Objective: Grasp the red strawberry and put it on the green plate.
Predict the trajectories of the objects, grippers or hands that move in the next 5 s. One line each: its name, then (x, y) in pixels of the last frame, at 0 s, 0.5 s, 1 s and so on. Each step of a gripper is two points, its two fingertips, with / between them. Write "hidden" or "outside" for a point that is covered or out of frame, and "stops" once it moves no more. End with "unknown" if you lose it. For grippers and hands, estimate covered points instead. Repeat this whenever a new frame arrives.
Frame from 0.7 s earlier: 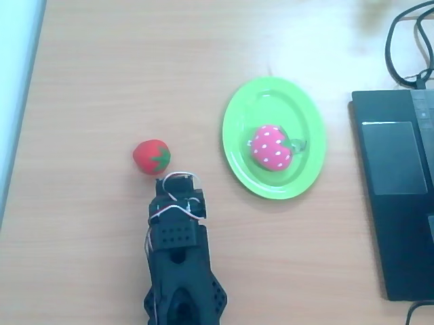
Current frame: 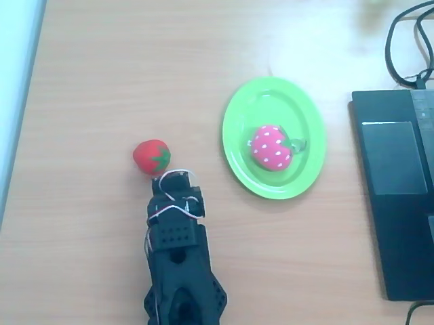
red strawberry: (152, 157) (152, 157) (152, 157) (152, 157) (152, 157) (152, 157) (153, 156) (156, 151) (173, 127) (201, 105) (241, 95)
gripper: (176, 195)/(176, 192) (174, 177)/(170, 162) (167, 170)/(154, 139) (165, 171)/(148, 132) (169, 171)/(153, 132) (166, 172)/(150, 137) (166, 172)/(153, 144) (165, 169)/(153, 143) (173, 143)/(162, 116) (207, 120)/(209, 91) (250, 107)/(260, 82)

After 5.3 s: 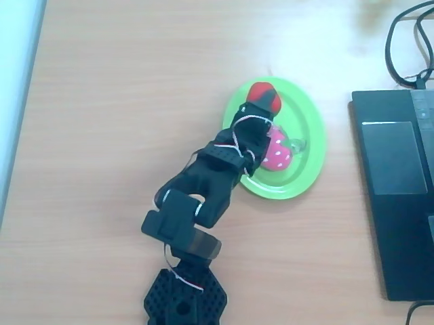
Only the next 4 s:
red strawberry: (264, 99) (267, 100) hidden hidden hidden hidden hidden hidden (329, 1)
gripper: (266, 112)/(276, 90) (268, 116)/(280, 92) (268, 113)/(284, 85) (270, 115)/(287, 88) (267, 113)/(282, 84) (254, 126)/(259, 109) (212, 139)/(212, 139) (185, 173)/(185, 173) (184, 206)/(184, 206)

